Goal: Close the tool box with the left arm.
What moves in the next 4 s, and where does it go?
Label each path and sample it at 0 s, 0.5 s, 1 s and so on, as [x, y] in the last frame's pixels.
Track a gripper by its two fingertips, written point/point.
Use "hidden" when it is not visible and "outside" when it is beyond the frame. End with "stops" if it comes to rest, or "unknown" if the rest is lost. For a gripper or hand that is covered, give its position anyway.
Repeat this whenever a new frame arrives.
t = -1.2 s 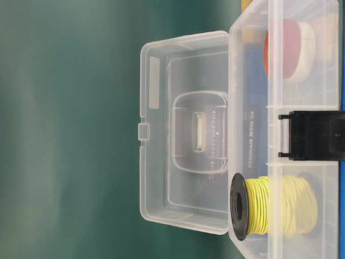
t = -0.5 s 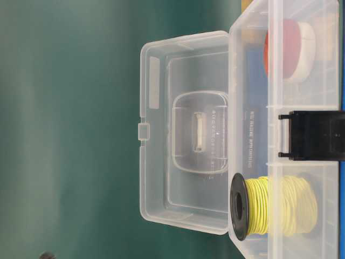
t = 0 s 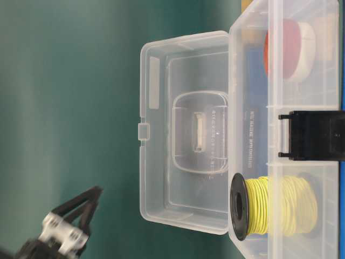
clear plastic tool box lid: [185, 133] [185, 133] [184, 133] [178, 133] [169, 133] [204, 131] [230, 131] stops
black robot gripper: [101, 189]/[99, 188] [147, 160]/[145, 159] [163, 163]/[160, 161] [142, 163]/[139, 160] [122, 171]/[117, 167] [161, 225]/[151, 200] [143, 256]/[133, 238] outside outside

